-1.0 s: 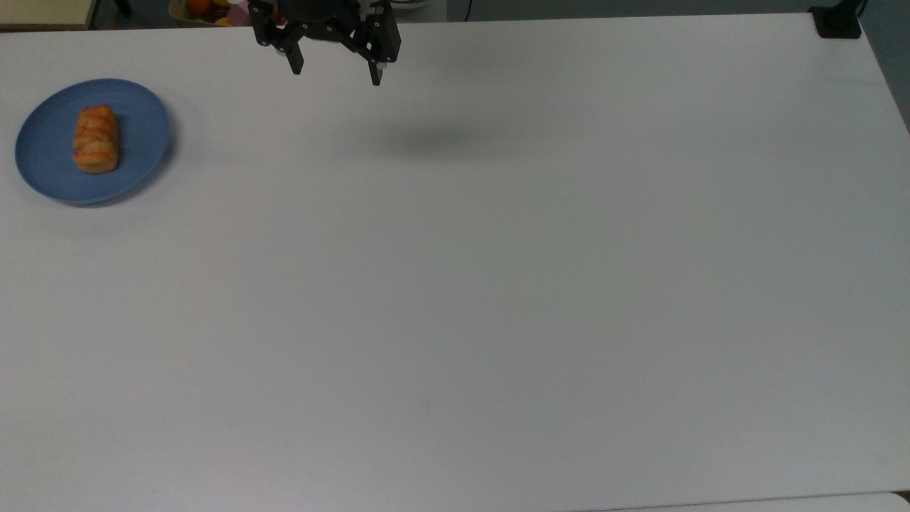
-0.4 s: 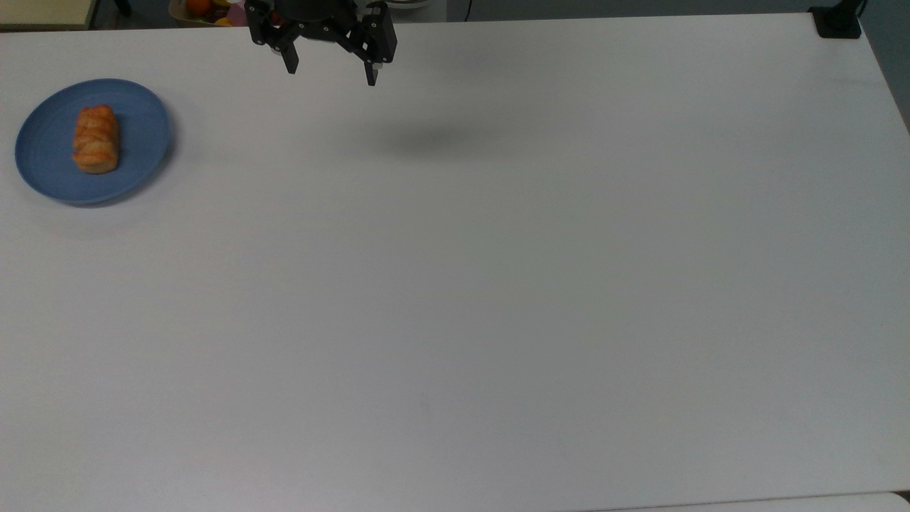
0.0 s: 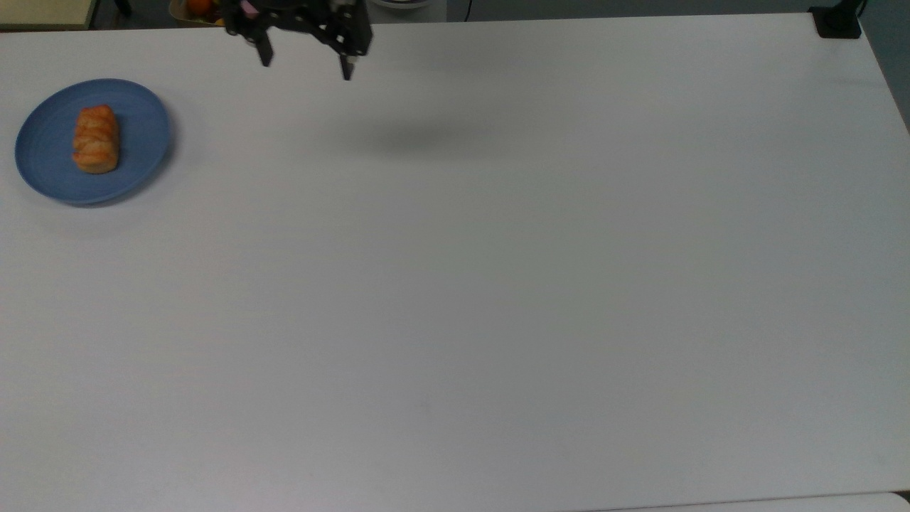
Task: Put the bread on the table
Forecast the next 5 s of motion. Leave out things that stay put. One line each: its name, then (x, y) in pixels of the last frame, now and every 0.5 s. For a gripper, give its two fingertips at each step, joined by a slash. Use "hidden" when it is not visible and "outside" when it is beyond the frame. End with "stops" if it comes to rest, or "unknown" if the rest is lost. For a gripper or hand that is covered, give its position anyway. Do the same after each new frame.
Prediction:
golden bread roll: (97, 139) (97, 139) (97, 139) (97, 139) (97, 139) (97, 139) (96, 136) (86, 110) (135, 103) (258, 113) (376, 127)
gripper: (268, 66)/(342, 78) (134, 34)/(208, 47) (38, 27)/(109, 38) (29, 95)/(95, 109) (55, 128)/(117, 139) (83, 138)/(116, 143) (91, 139)/(103, 141) (79, 113)/(88, 114) (118, 103)/(128, 104) (247, 117)/(257, 118) (374, 131)/(384, 131)

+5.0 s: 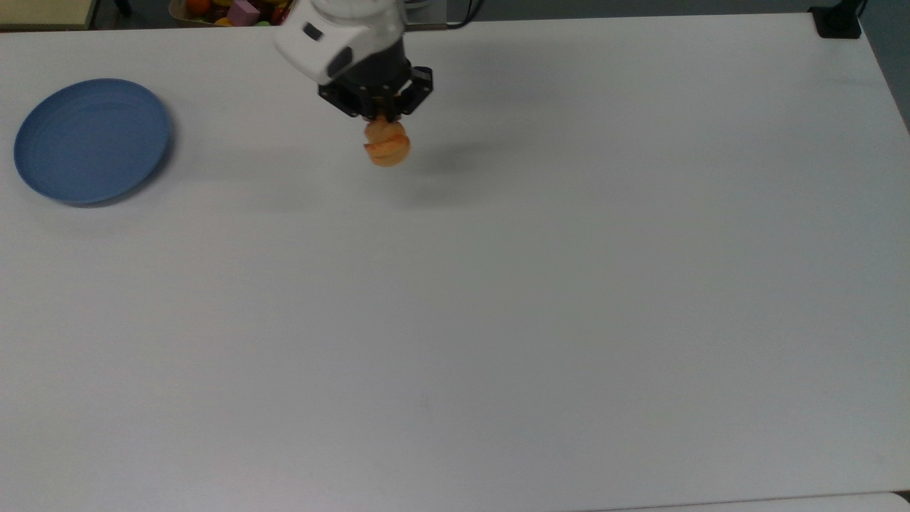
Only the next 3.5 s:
golden bread roll: (385, 128) (434, 174) (427, 183) stops
gripper: (381, 132)/(391, 132) (426, 173)/(435, 173) (419, 178)/(449, 179) (408, 177)/(458, 181) (411, 178)/(461, 181) (407, 178)/(459, 182) (380, 164)/(442, 172) (337, 116)/(407, 129)

